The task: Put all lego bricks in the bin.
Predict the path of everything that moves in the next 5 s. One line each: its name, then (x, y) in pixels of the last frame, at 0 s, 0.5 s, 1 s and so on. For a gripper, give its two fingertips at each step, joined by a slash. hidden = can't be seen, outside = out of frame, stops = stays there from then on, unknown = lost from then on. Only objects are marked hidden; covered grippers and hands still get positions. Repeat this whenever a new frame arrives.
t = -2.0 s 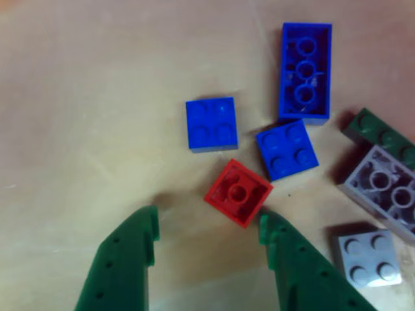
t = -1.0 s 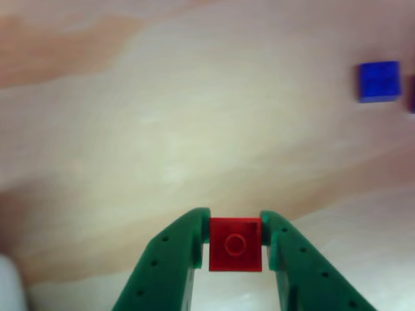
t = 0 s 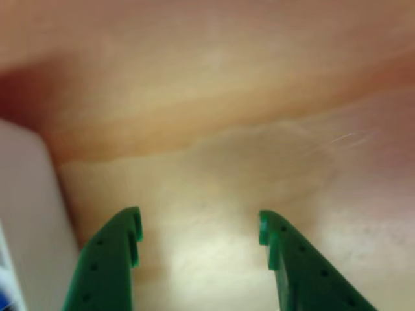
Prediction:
gray 2x2 lego brick: hidden (256, 168) (172, 179) (237, 200) (235, 202) (233, 203) (231, 204) hidden hidden hidden hidden
gray 2x4 lego brick: hidden (281, 116) (202, 141) (274, 165) hidden hidden hidden hidden hidden (155, 187) (186, 210)
blue 2x2 lego brick: hidden (125, 61) (21, 95) (92, 111) hidden hidden hidden hidden hidden hidden hidden
blue 2x2 lego brick: hidden (187, 73) (90, 106) (160, 126) hidden hidden hidden hidden hidden (23, 174) hidden
green 1x3 lego brick: hidden (271, 71) (187, 98) (259, 121) hidden hidden hidden hidden hidden (123, 143) hidden
blue 2x4 lego brick: hidden (204, 14) (110, 40) (182, 64) hidden hidden hidden hidden hidden (36, 102) hidden
green two-finger gripper: (136, 208)/(263, 211) (149, 207)/(263, 211) (163, 205)/(263, 211) (155, 207)/(264, 211) (166, 207)/(263, 212) (177, 208)/(263, 212) (181, 209)/(262, 212) (157, 209)/(263, 212) (133, 209)/(263, 211) (125, 209)/(264, 211) (142, 208)/(265, 211)

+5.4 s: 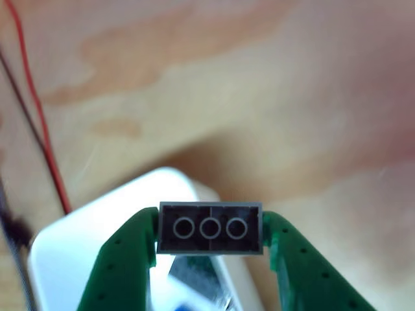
red 2x2 lego brick: hidden (192, 244) hidden hidden hidden hidden hidden hidden (230, 227) hidden hidden
gray 2x2 lego brick: hidden (119, 253) hidden hidden hidden hidden hidden hidden (150, 243) hidden hidden
gray 2x4 lego brick: (210, 228) (190, 205) hidden hidden hidden hidden hidden (250, 310) (236, 235) hidden hidden
blue 2x2 lego brick: hidden hidden hidden (186, 194) (213, 201) (235, 195) (235, 215) (235, 229) (247, 181) hidden hidden
blue 2x2 lego brick: hidden hidden hidden (256, 182) (280, 174) (301, 161) (323, 137) hidden hidden (213, 60) (220, 115)
green 1x3 lego brick: hidden hidden hidden (369, 185) (395, 197) (410, 185) (412, 167) hidden hidden (314, 84) hidden
blue 2x4 lego brick: hidden hidden hidden (273, 112) (300, 105) (320, 90) (337, 65) hidden hidden (214, 5) (280, 13)
green two-finger gripper: (155, 208)/(266, 212) (114, 211)/(263, 212) (111, 211)/(263, 212) (131, 209)/(264, 211) (184, 207)/(263, 211) (206, 209)/(264, 211) (206, 209)/(265, 211) (206, 209)/(265, 212) (139, 212)/(263, 213) (128, 210)/(263, 211) (169, 207)/(264, 211)

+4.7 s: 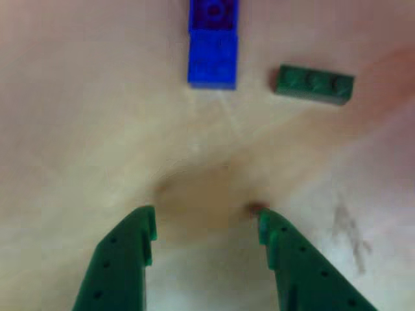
gray 2x4 lego brick: hidden hidden hidden hidden hidden hidden hidden hidden (237, 266) (266, 167) hidden
blue 2x2 lego brick: hidden hidden hidden hidden hidden hidden hidden hidden (261, 239) (303, 128) hidden
blue 2x2 lego brick: (213, 60) (225, 151) (235, 225) hidden hidden hidden hidden hidden hidden (196, 253) hidden
green 1x3 lego brick: (314, 84) hidden hidden hidden (305, 37) (240, 201) (239, 220) (247, 230) (237, 229) (196, 218) hidden
blue 2x4 lego brick: (214, 5) (323, 17) (393, 25) (302, 15) (211, 5) (123, 141) (125, 154) (106, 149) hidden hidden hidden
green two-finger gripper: (150, 207)/(263, 211) (181, 208)/(264, 211) (200, 209)/(264, 212) (168, 208)/(264, 212) (137, 208)/(263, 211) (146, 207)/(263, 211) (158, 207)/(263, 211) (230, 211)/(264, 211) (210, 211)/(263, 212) (130, 210)/(262, 212) (133, 209)/(263, 212)

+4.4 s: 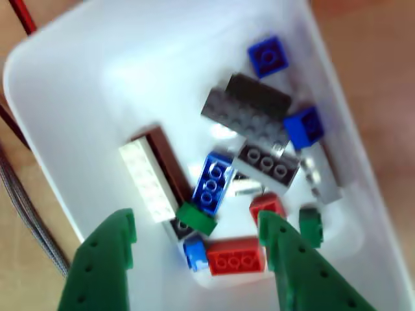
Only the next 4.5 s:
red 2x2 lego brick: (268, 211) hidden hidden hidden hidden hidden (228, 225) hidden hidden hidden
gray 2x2 lego brick: (180, 226) hidden hidden hidden hidden hidden (155, 246) hidden hidden hidden
gray 2x4 lego brick: (266, 167) hidden hidden hidden hidden hidden (221, 179) hidden hidden hidden
blue 2x2 lego brick: (303, 128) hidden hidden hidden hidden hidden (245, 149) hidden hidden hidden
blue 2x2 lego brick: (196, 253) hidden hidden hidden hidden hidden (173, 268) hidden hidden hidden
green 1x3 lego brick: (196, 218) hidden hidden hidden hidden hidden (172, 239) hidden hidden hidden
blue 2x4 lego brick: hidden hidden hidden (207, 216) (235, 219) (220, 237) (206, 256) hidden hidden hidden
green two-finger gripper: (129, 210)/(262, 212) (133, 209)/(263, 212) (136, 209)/(263, 211) (153, 208)/(264, 211) (206, 209)/(265, 212) (142, 213)/(263, 212) (111, 216)/(262, 212) (242, 214)/(262, 213) (239, 214)/(262, 214) (226, 212)/(262, 213)

